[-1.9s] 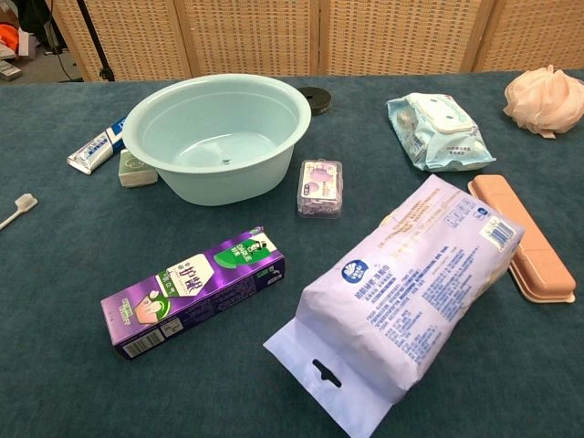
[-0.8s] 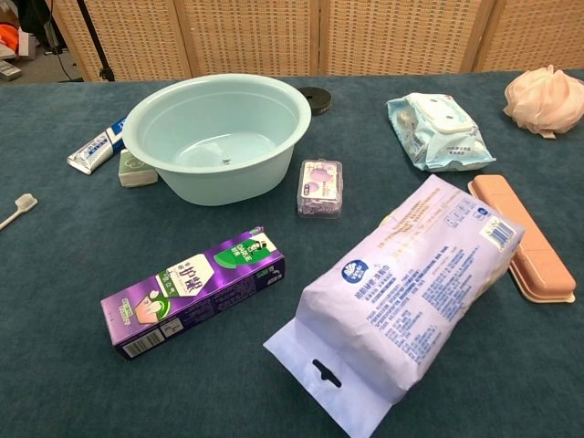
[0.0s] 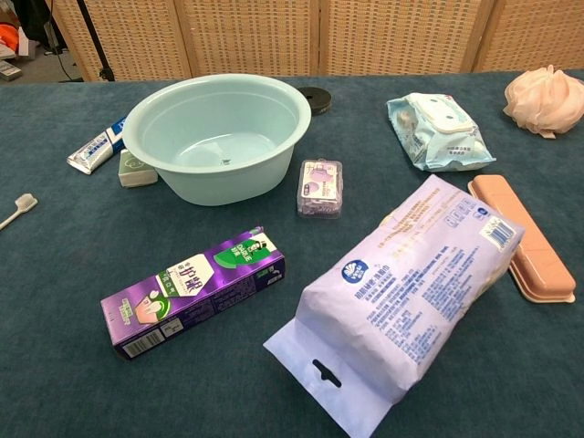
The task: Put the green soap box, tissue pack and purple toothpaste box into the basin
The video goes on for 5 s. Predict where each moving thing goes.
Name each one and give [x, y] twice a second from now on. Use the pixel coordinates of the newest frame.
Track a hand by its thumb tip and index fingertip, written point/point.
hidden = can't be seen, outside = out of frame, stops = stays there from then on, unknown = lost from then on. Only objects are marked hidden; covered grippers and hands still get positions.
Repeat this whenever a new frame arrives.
left robot hand: outside outside outside outside outside [33, 177]/[57, 125] [76, 176]/[91, 134] [107, 173]/[117, 133] [122, 175]/[127, 136] [127, 178]/[129, 142] [131, 180]/[131, 147]

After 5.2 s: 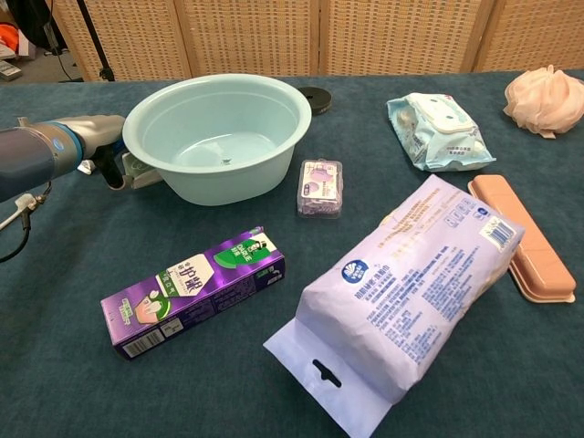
green soap box: [143, 167] [143, 162] [140, 162] [124, 148] [72, 125] [64, 88] [129, 69] [206, 108] [224, 152] stops
left robot hand: [133, 182]/[132, 149] [133, 173]/[136, 144] [127, 172]/[133, 142] [112, 156]/[125, 127] [54, 133]/[75, 103] [45, 97]/[68, 64] [111, 78]/[131, 45] [182, 104]/[200, 62] [174, 134]/[196, 75] [91, 149]/[112, 87] [0, 164]/[17, 101]

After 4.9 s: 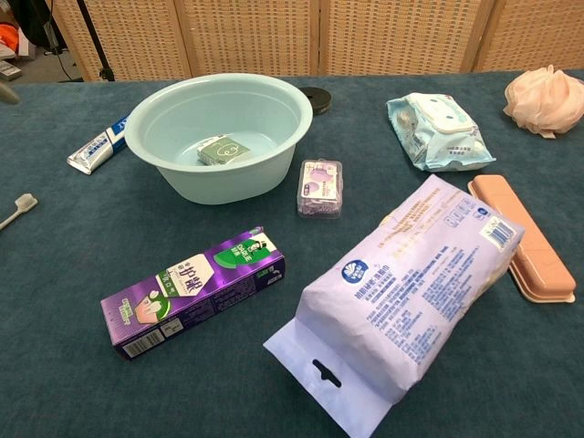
lavender tissue pack: [397, 297] [397, 297] [397, 297] [397, 297] [397, 297] [397, 297] [388, 299] [385, 300] [403, 278] [411, 216] [402, 135]
right robot hand: outside outside outside [579, 280]/[491, 164] [510, 300]/[409, 179] [467, 329]/[358, 205] [444, 361]/[335, 240] [431, 363]/[334, 253] [442, 333]/[354, 243] [448, 268]/[366, 178] [428, 186]/[357, 87]

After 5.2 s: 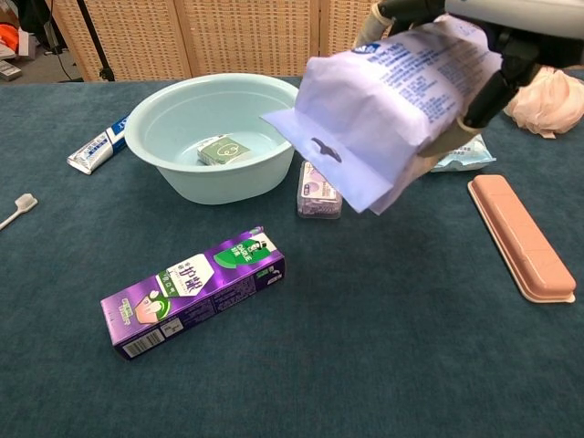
lavender tissue pack: [398, 102] [310, 78] [245, 89] [225, 98] [192, 109] [174, 115] stops
right robot hand: [421, 153]/[354, 50] [336, 118]/[267, 16] [266, 122]/[204, 29] [243, 125]/[189, 40] [220, 126]/[168, 45] [231, 103]/[180, 24] [317, 63]/[269, 0] [413, 36]/[370, 0] outside outside outside

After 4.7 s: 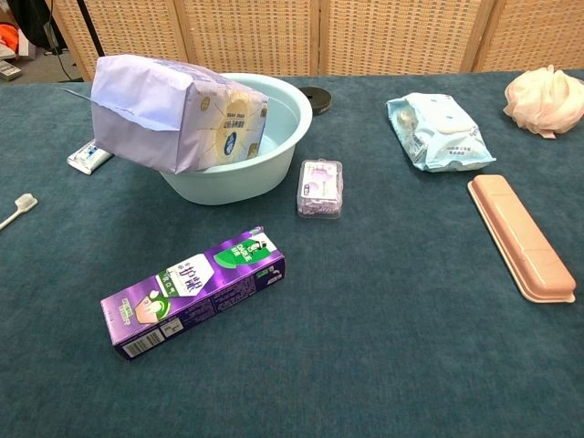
left robot hand: outside outside outside [0, 285]/[12, 203] [14, 293]/[48, 208] [83, 305]/[111, 217] [139, 308]/[160, 222] [150, 309]/[170, 227] [155, 315]/[176, 234] [155, 327]/[175, 250] [146, 323]/[162, 261]

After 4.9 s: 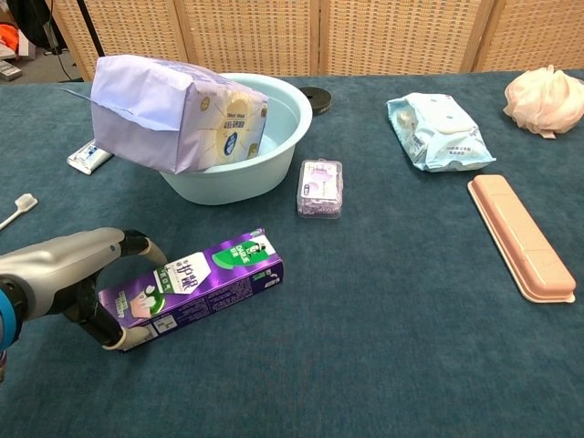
purple toothpaste box: [190, 289] [186, 268] [201, 250] [182, 236] [186, 226] [172, 217] [101, 207] [36, 176] [11, 114] [29, 58] [46, 20]
left robot hand: [149, 331]/[166, 266] [133, 291]/[146, 242] [150, 271]/[162, 224] [128, 253]/[143, 203] [135, 237]/[151, 187] [123, 227]/[138, 175] [52, 218]/[71, 158] [2, 212]/[23, 147] outside outside outside

